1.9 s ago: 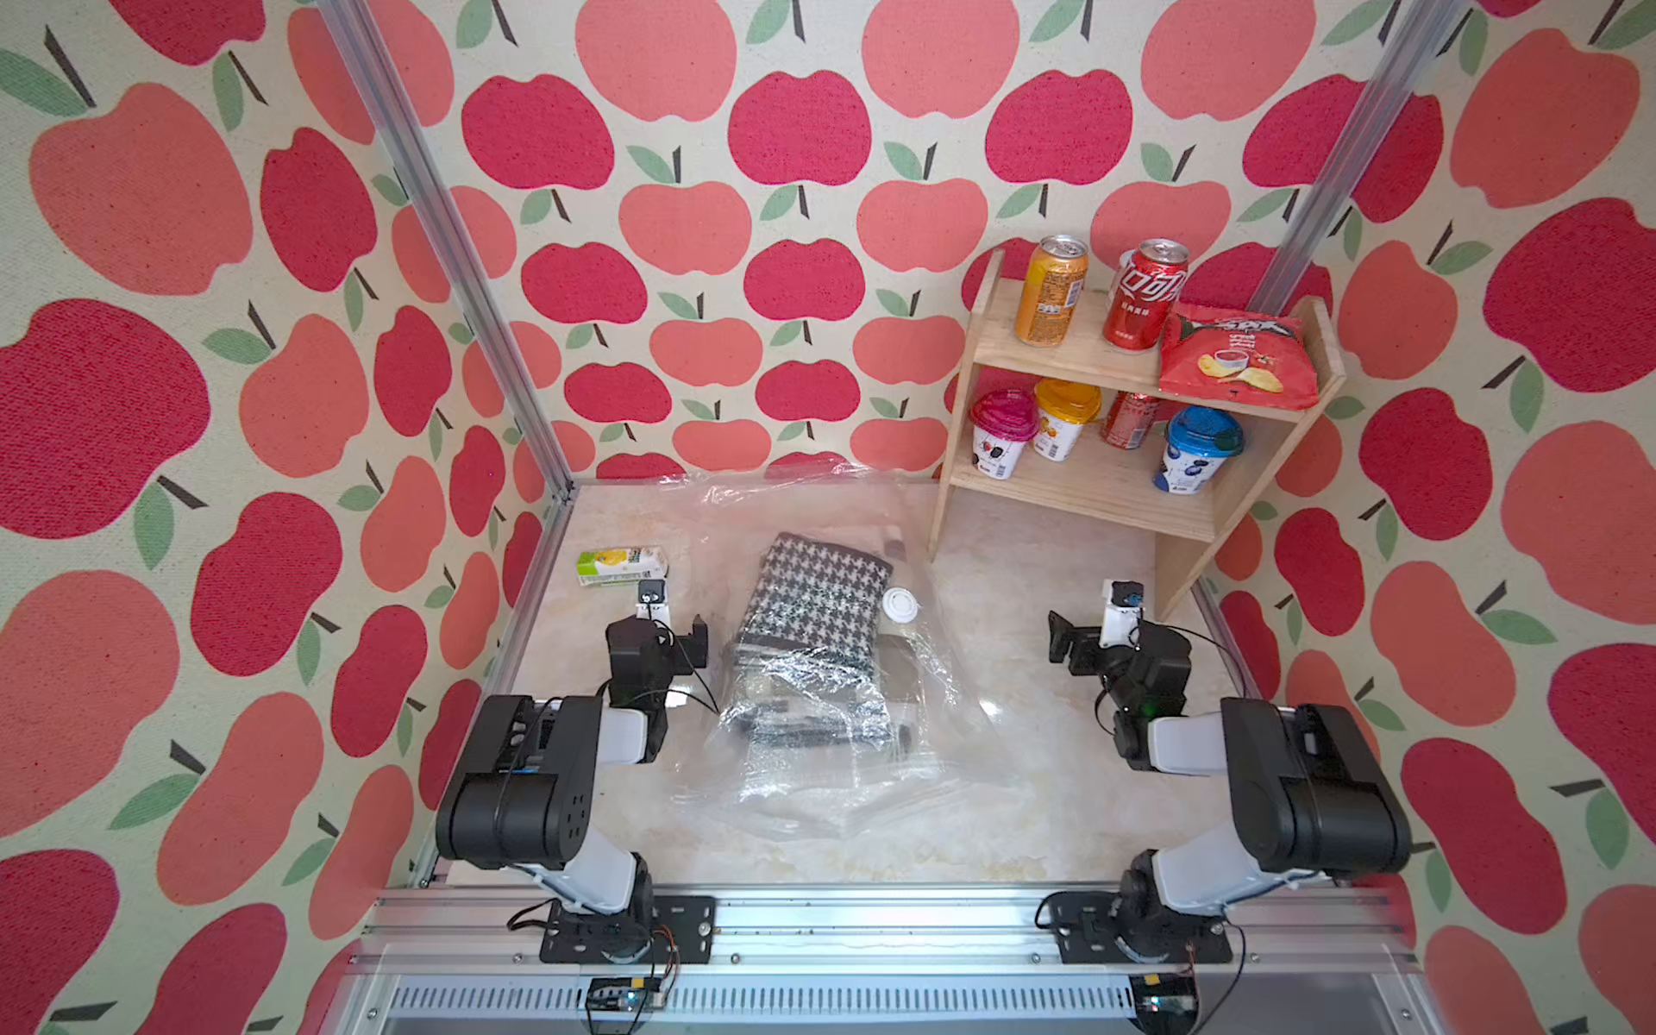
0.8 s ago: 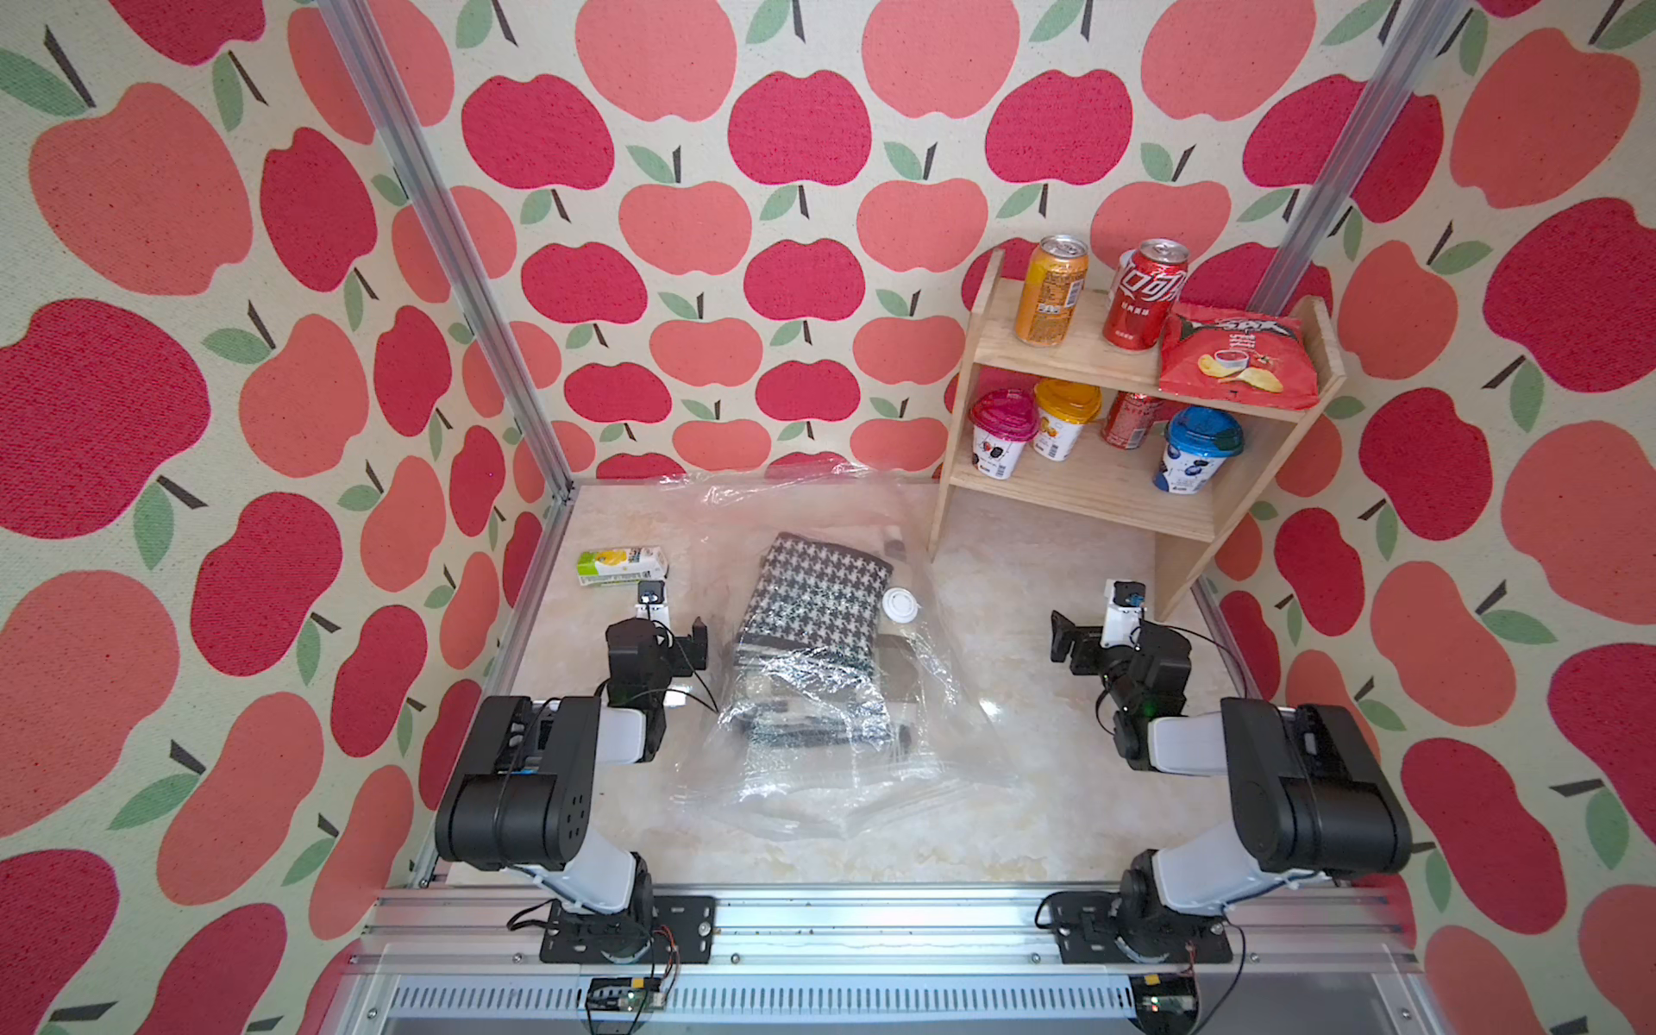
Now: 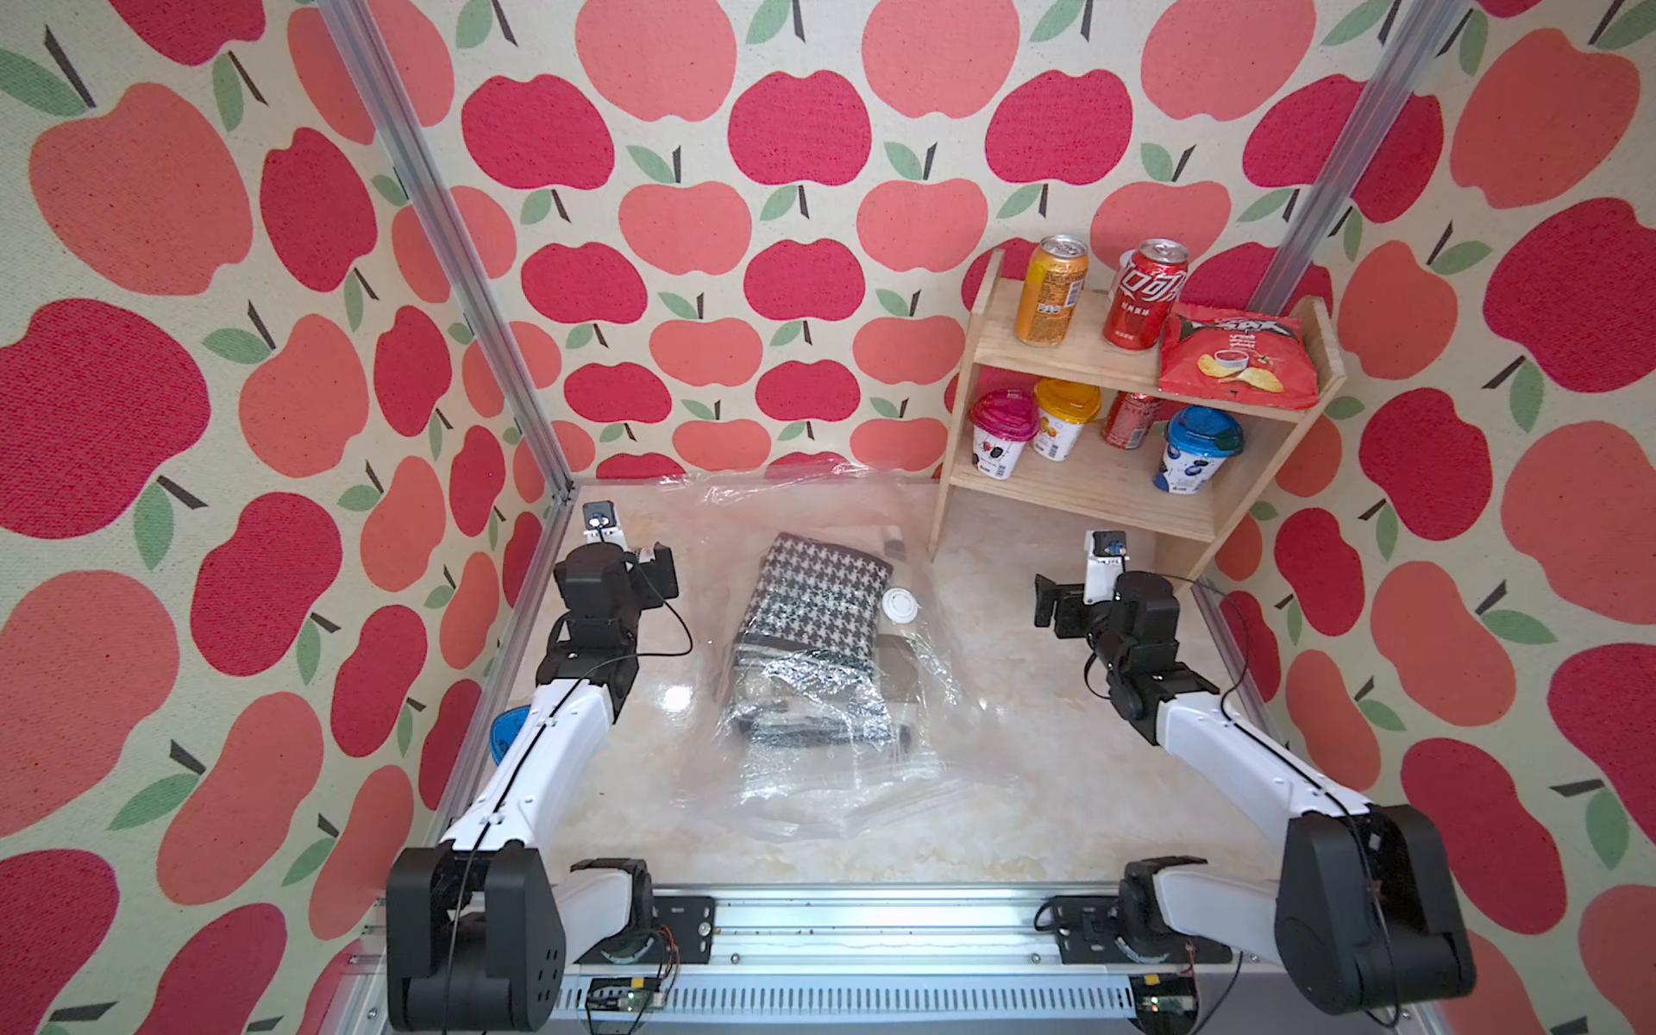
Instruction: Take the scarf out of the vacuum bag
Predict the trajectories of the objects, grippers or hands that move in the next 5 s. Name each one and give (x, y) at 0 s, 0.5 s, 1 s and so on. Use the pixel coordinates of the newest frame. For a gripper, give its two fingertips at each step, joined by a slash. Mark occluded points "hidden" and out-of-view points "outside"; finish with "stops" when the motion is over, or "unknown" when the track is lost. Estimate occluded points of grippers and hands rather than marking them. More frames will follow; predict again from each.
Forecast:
clear plastic vacuum bag: (823, 657) (823, 657) (823, 657) (823, 657) (823, 657) (823, 657) (826, 657) (833, 656) (836, 638) (827, 616) (821, 605)
black and white houndstooth scarf: (812, 605) (812, 605) (812, 605) (812, 605) (812, 605) (812, 605) (812, 605) (814, 602) (821, 581) (814, 559) (810, 554)
beige scarf with brown stripes: (823, 647) (823, 647) (823, 647) (823, 647) (823, 647) (823, 647) (823, 647) (823, 644) (821, 625) (818, 605) (818, 599)
grey and black plaid scarf: (818, 688) (818, 688) (818, 688) (818, 688) (818, 688) (818, 688) (818, 688) (819, 685) (824, 668) (828, 649) (830, 645)
robot's left gripper: (588, 558)/(658, 548) (655, 557)/(733, 581) (724, 666)/(774, 734) (803, 737)/(813, 827) (816, 726)/(809, 804) (814, 725)/(802, 796) (817, 751)/(817, 753) (851, 715)/(851, 717) (883, 674)/(884, 676) (885, 618)/(886, 620) (890, 600)/(891, 601)
robot's right gripper: (1037, 579)/(1102, 576) (1025, 634)/(1090, 644) (1004, 679)/(1064, 694) (967, 716)/(1018, 738) (955, 714)/(1004, 737) (959, 708)/(1006, 733) (965, 707)/(1009, 737) (973, 694)/(1014, 726) (998, 662)/(1048, 687) (987, 675)/(1028, 698) (916, 703)/(951, 708)

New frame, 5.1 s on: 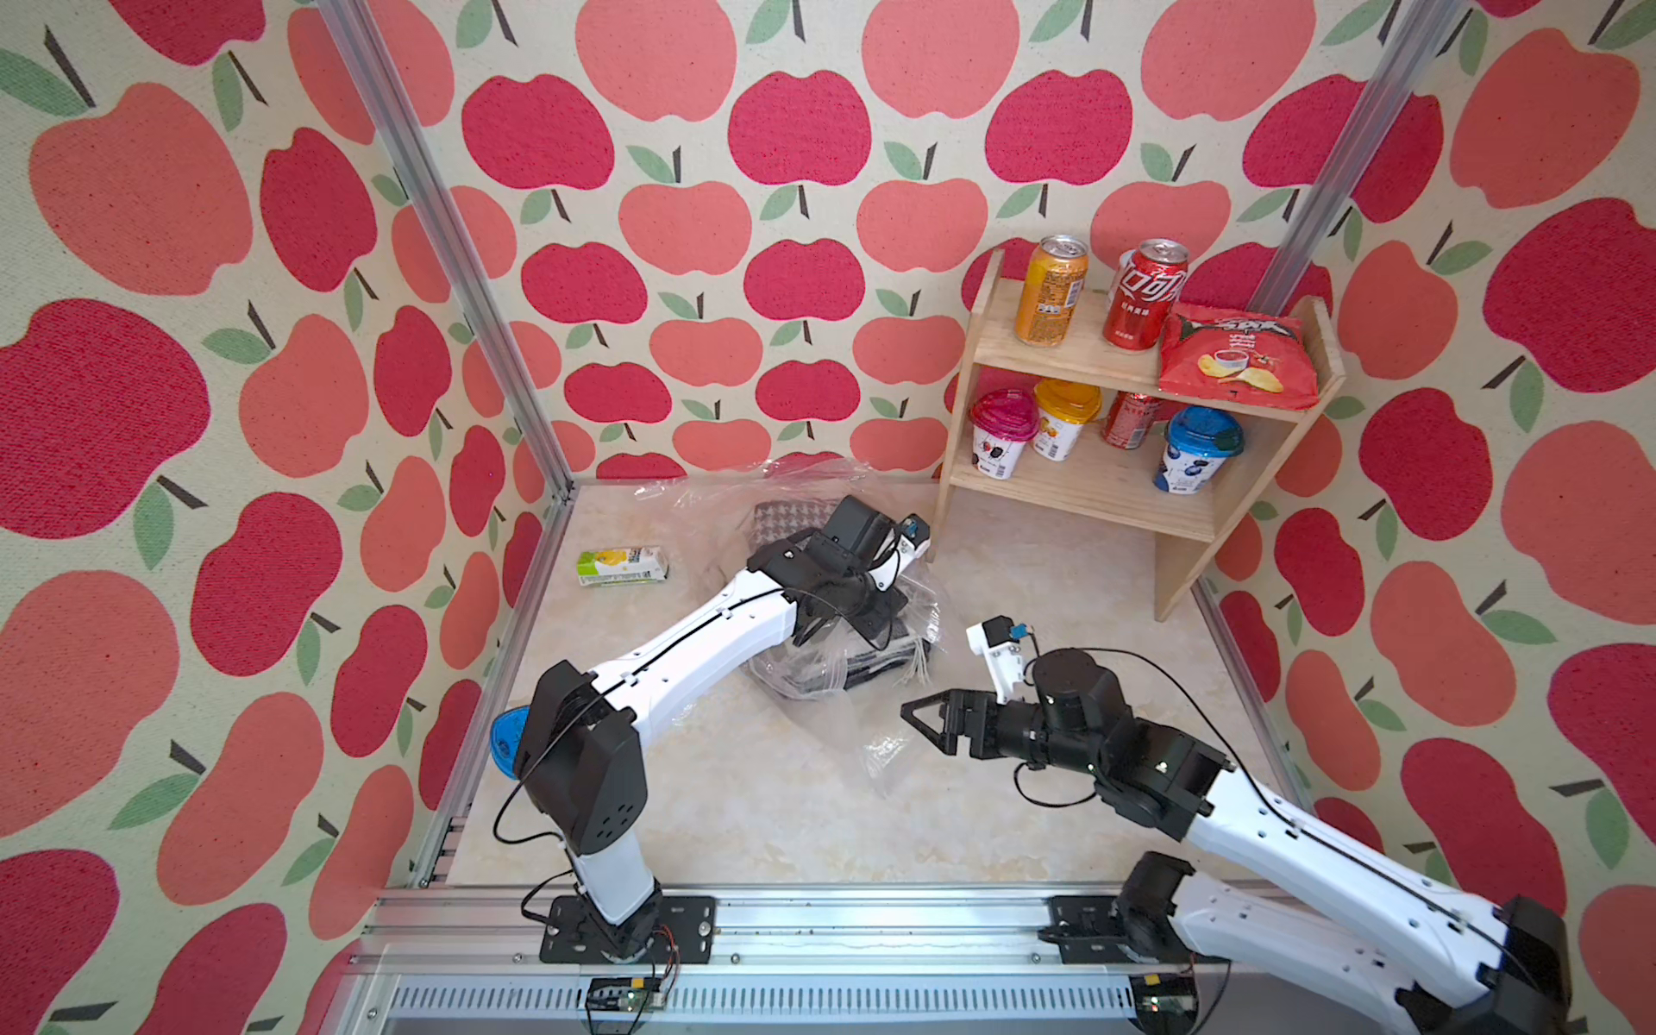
robot's left gripper: (886, 598)/(888, 600) (876, 605)/(878, 607) (858, 593)/(860, 595) (844, 603)/(845, 604) (849, 597)/(851, 598) (858, 588)/(859, 590) (863, 577)/(864, 578) stops
robot's right gripper: (903, 710)/(939, 711) (850, 741)/(897, 732) (841, 704)/(889, 701) (844, 701)/(881, 699) (837, 690)/(874, 691) (826, 679)/(865, 684) (870, 615)/(905, 632) (882, 597)/(914, 615) (864, 588)/(891, 606) (858, 580)/(884, 598) (838, 583)/(856, 597)

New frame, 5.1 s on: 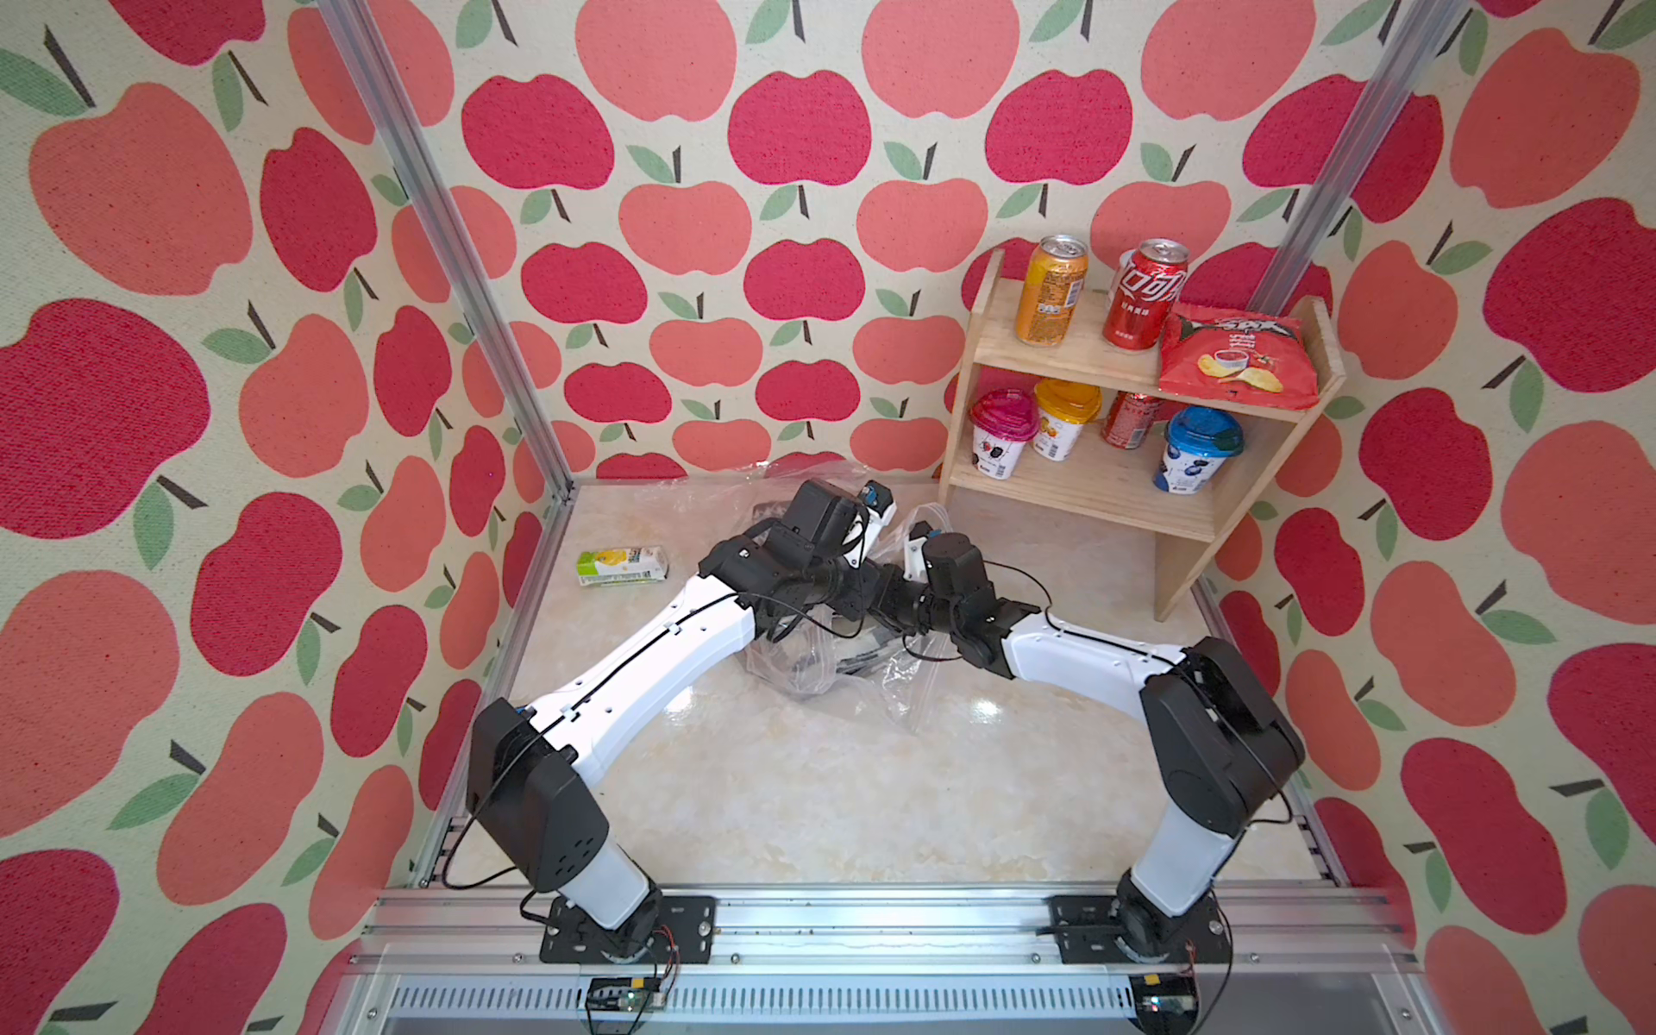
black and white houndstooth scarf: (810, 554) (816, 566) (822, 579) (841, 599) (872, 624) (906, 658) (938, 688) (969, 714) (1006, 731) (1068, 727) (1098, 711)
robot's right gripper: (839, 585)/(853, 596) (845, 582)/(850, 586) (844, 598)/(850, 602) (875, 618)/(882, 623) (923, 635)/(931, 639) (961, 668)/(971, 672) (999, 700)/(1008, 703) (1037, 697)/(1047, 699) (1076, 703)/(1086, 704) (1126, 705)/(1135, 706) (1134, 670)/(1204, 677)

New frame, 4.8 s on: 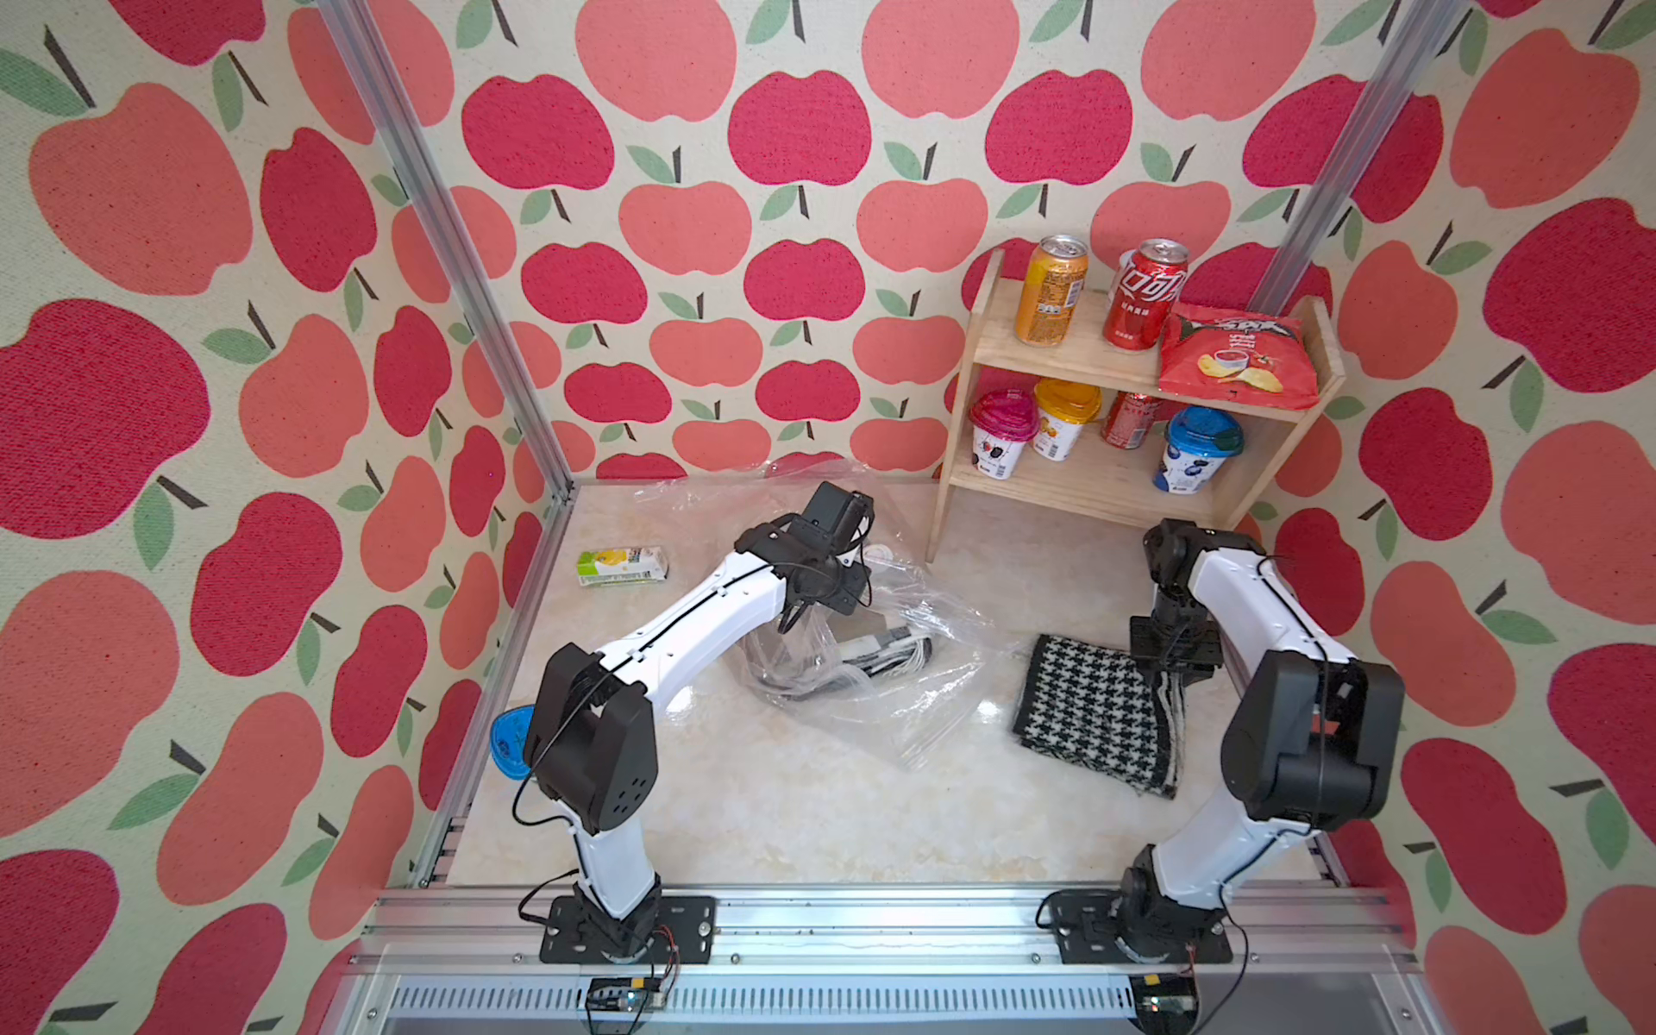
black and white houndstooth scarf: (1097, 712) (1100, 709) (1100, 709) (1103, 704) (1097, 681) (1081, 647) (1066, 622) stops
robot's right gripper: (1148, 680)/(1182, 683) (1109, 637)/(1180, 662) (1053, 692)/(1112, 738) (1085, 702)/(1118, 767) (1089, 683)/(1126, 740) (1080, 644)/(1111, 698) (1075, 602)/(1098, 657) (1080, 592)/(1103, 650) (1000, 626)/(1035, 666) (892, 695)/(941, 710) (858, 680)/(904, 690)

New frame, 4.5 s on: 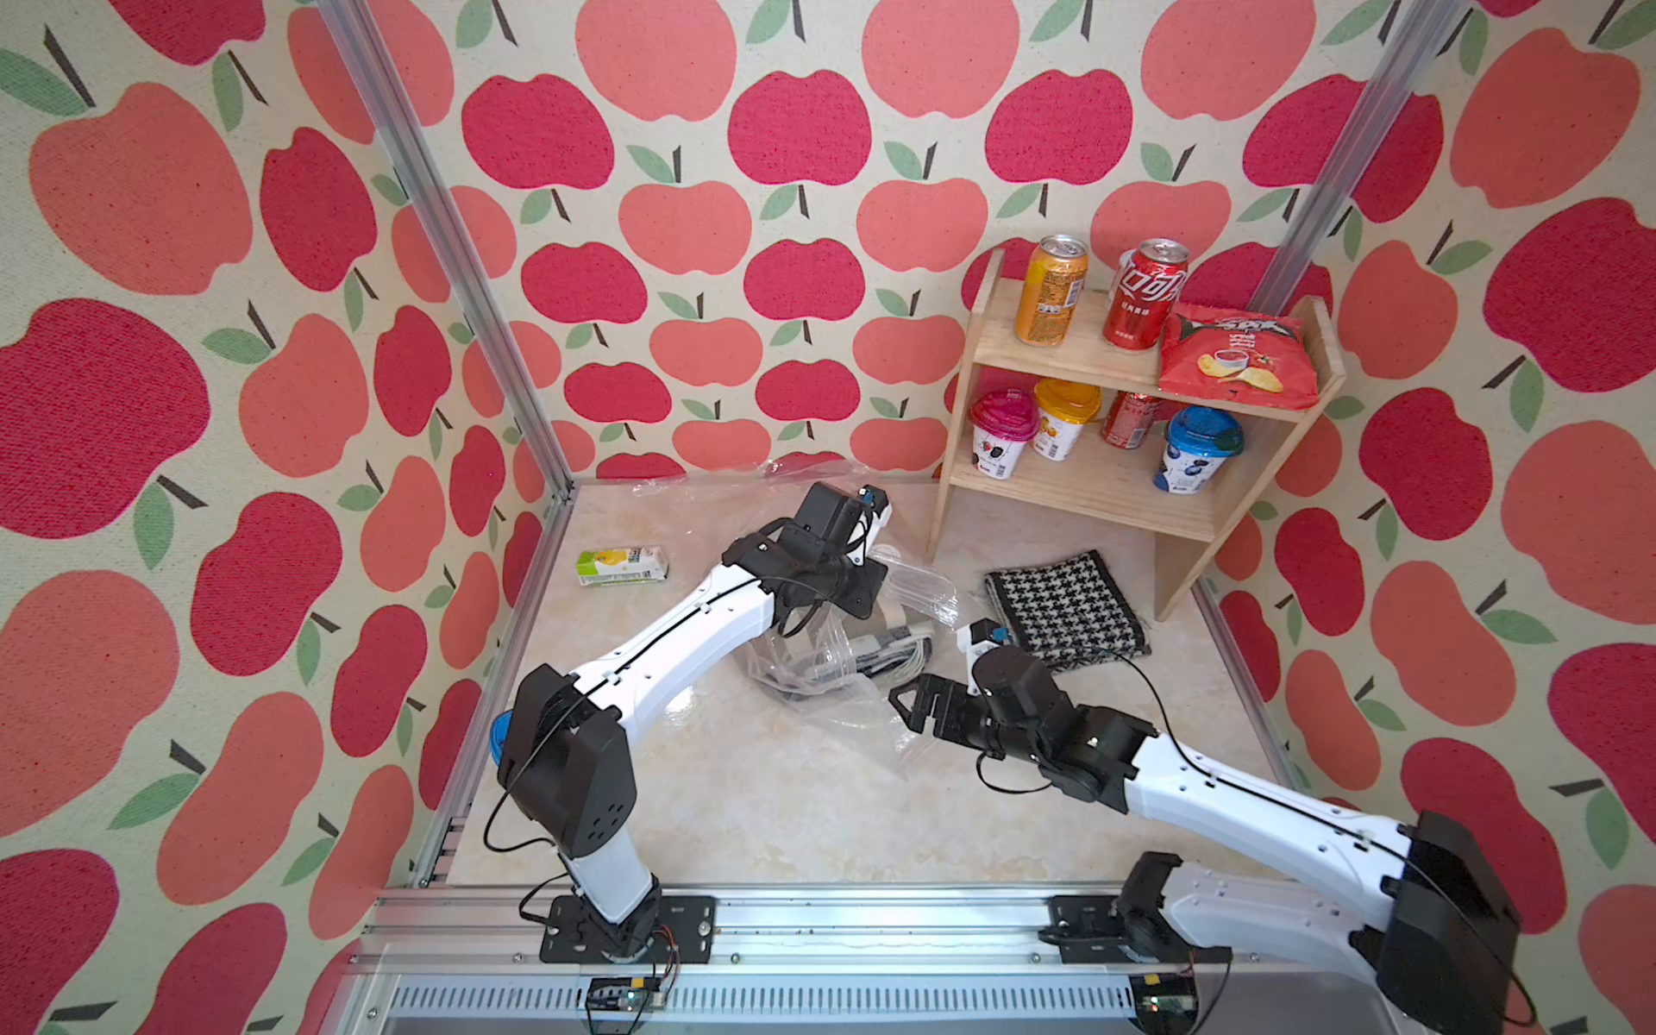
robot's left gripper: (870, 579)/(872, 580) (868, 578)/(870, 579) (856, 591)/(858, 592) (861, 596)/(862, 596) (848, 620)/(850, 621) (840, 610)/(842, 611) (840, 597)/(842, 598) (842, 592)/(843, 592) (842, 591)/(843, 592) (845, 568)/(847, 568) (845, 565)/(847, 566)
robot's right gripper: (892, 695)/(941, 710) (858, 680)/(904, 690) (889, 661)/(926, 677) (863, 643)/(891, 659) (853, 629)/(877, 647) (849, 622)/(871, 638) (843, 599)/(862, 616) (833, 605)/(855, 627) (837, 603)/(839, 605) (830, 590)/(833, 592) (843, 591)/(860, 605)

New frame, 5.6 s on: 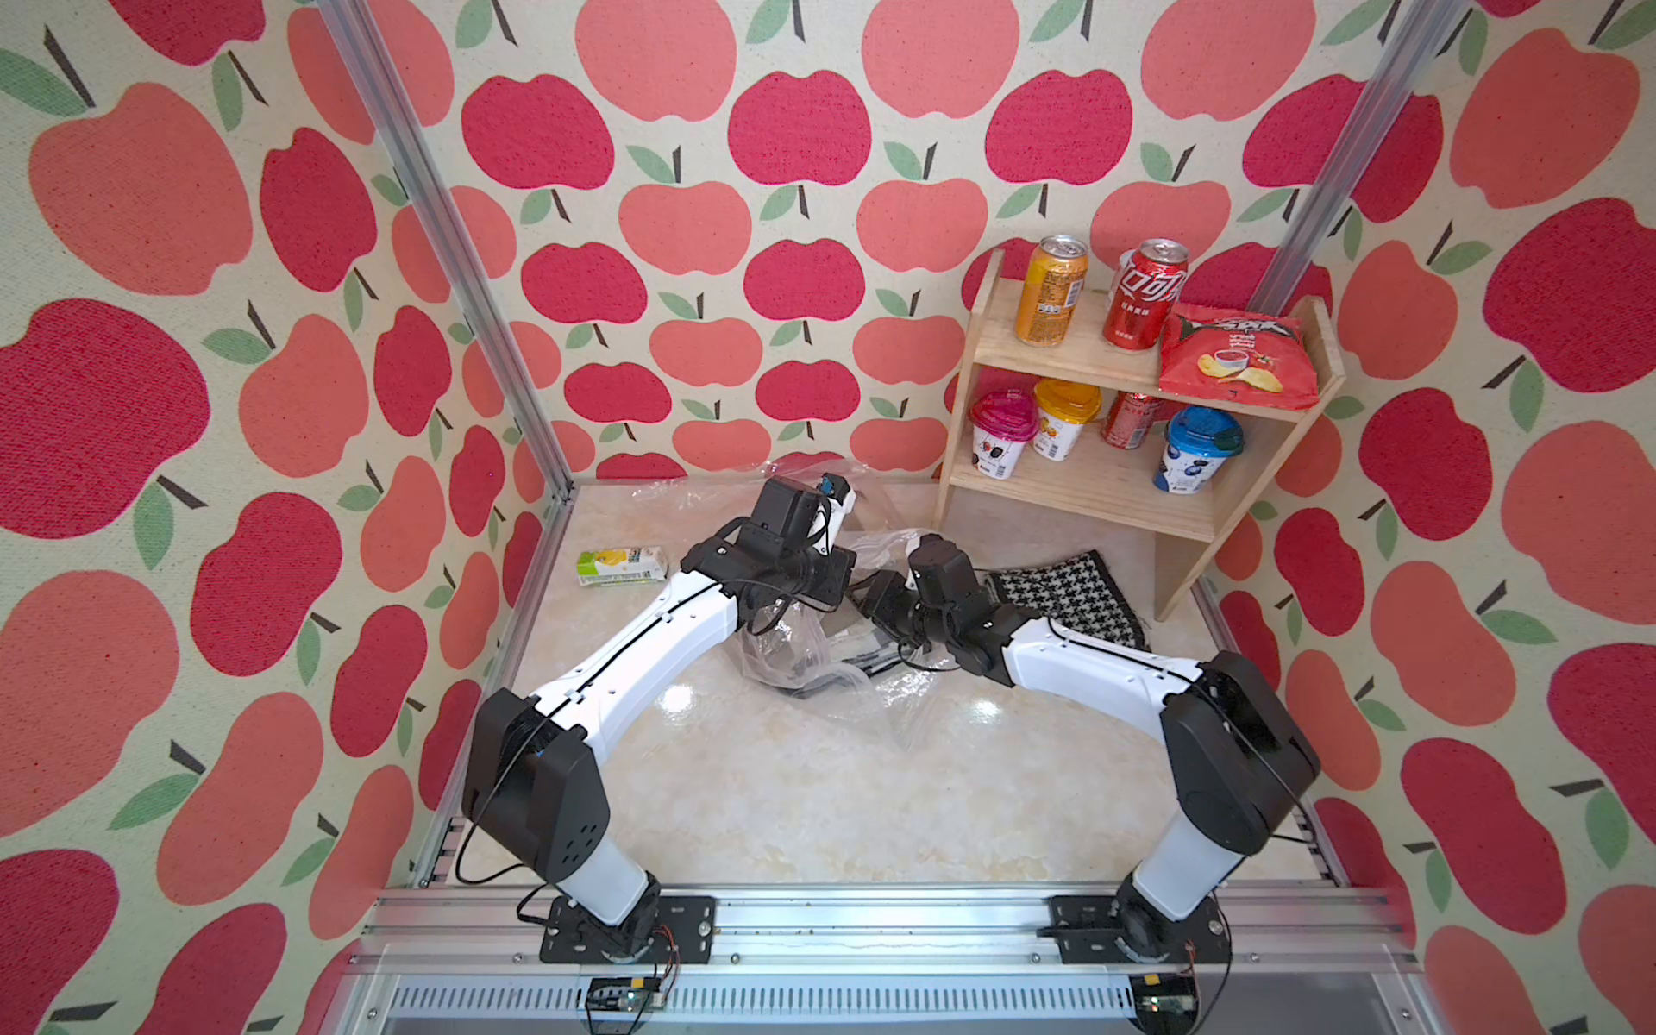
beige scarf with brown stripes: (818, 595) (818, 595) (818, 595) (838, 609) (871, 629) (931, 672) (983, 736) (1009, 792) (1030, 790) (1047, 775) (1079, 781)
robot's left gripper: (845, 566)/(847, 567) (845, 566)/(847, 567) (845, 566)/(847, 567) (847, 569)/(849, 570) (861, 577)/(862, 578) (865, 585)/(866, 586) stops
robot's right gripper: (848, 590)/(867, 607) (843, 599)/(845, 601) (834, 591)/(836, 593) (852, 597)/(854, 599) (905, 618)/(908, 619) (1003, 653)/(1007, 655) (1051, 724)/(1055, 726) (1085, 795)/(1090, 797) (1099, 785)/(1103, 788) (1117, 767)/(1119, 772) (1161, 798)/(1161, 803)

